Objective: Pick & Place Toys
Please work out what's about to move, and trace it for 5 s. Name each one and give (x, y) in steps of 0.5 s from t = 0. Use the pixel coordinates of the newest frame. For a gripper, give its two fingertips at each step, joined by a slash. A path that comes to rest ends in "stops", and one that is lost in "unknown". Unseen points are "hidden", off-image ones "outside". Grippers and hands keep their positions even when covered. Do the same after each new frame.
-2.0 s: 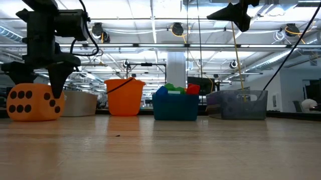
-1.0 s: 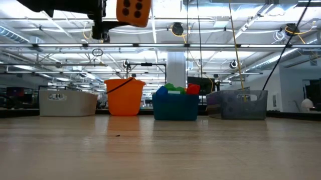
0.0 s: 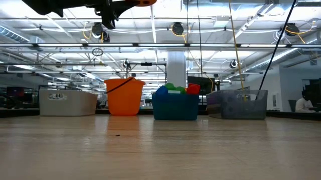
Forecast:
orange foam die: (142, 0) (146, 0) (159, 0) (159, 0) (160, 0) (160, 0) (160, 0) hidden (209, 0) (224, 26) (235, 61)
robot's right gripper: outside outside outside outside outside outside outside outside outside (220, 13)/(228, 20) (221, 56)/(234, 61)

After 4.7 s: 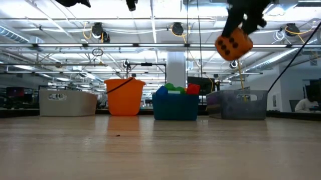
orange foam die: (234, 44) (236, 72) (237, 89) (235, 91) (235, 92) (235, 94) (232, 94) (226, 94) (220, 94) (215, 98) (211, 98)
translucent grey bin: (237, 105) (237, 105) (236, 105) (234, 105) (233, 105) (232, 105) (230, 105) (227, 105) (223, 105) (220, 105) (217, 104)
blue bin with toy blocks: (176, 106) (176, 106) (176, 106) (176, 106) (176, 106) (176, 106) (175, 106) (175, 106) (174, 106) (171, 106) (166, 106)
robot's left gripper: outside outside outside outside outside outside outside outside (157, 8)/outside (167, 51)/(176, 30) (182, 63)/(191, 57)
robot's right gripper: (223, 35)/(233, 40) (225, 69)/(239, 72) (224, 83)/(239, 85) (222, 84)/(238, 87) (221, 84)/(237, 87) (220, 83)/(236, 86) (221, 87)/(238, 92) (226, 98)/(241, 99) (211, 85)/(222, 90) (211, 92)/(219, 96) (207, 91)/(213, 96)

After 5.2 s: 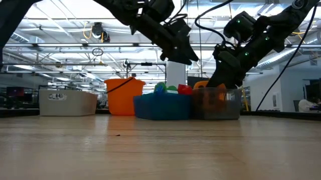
orange foam die: (210, 97) (209, 97) (209, 98) (211, 101) (214, 103) stops
robot's left gripper: (191, 62)/(198, 58) (205, 66)/(209, 64) (206, 81)/(210, 80) (201, 88)/(204, 87) (205, 69)/(209, 67) (172, 5)/(174, 0) outside outside outside (74, 9)/(72, 2) (79, 19)/(77, 12)
robot's right gripper: (206, 90)/(212, 95) (205, 89)/(212, 95) (204, 87)/(209, 93) (199, 73)/(202, 83) (202, 55)/(206, 66) (211, 26)/(214, 42) (224, 8)/(226, 19) (240, 6)/(240, 10) (235, 27)/(235, 28) (234, 34)/(234, 34) (240, 32)/(240, 32)

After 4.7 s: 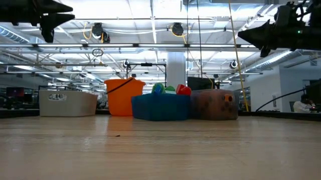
robot's left gripper: (76, 17)/(75, 11) (83, 26)/(81, 19) (86, 35)/(84, 29) (87, 54)/(86, 49) stops

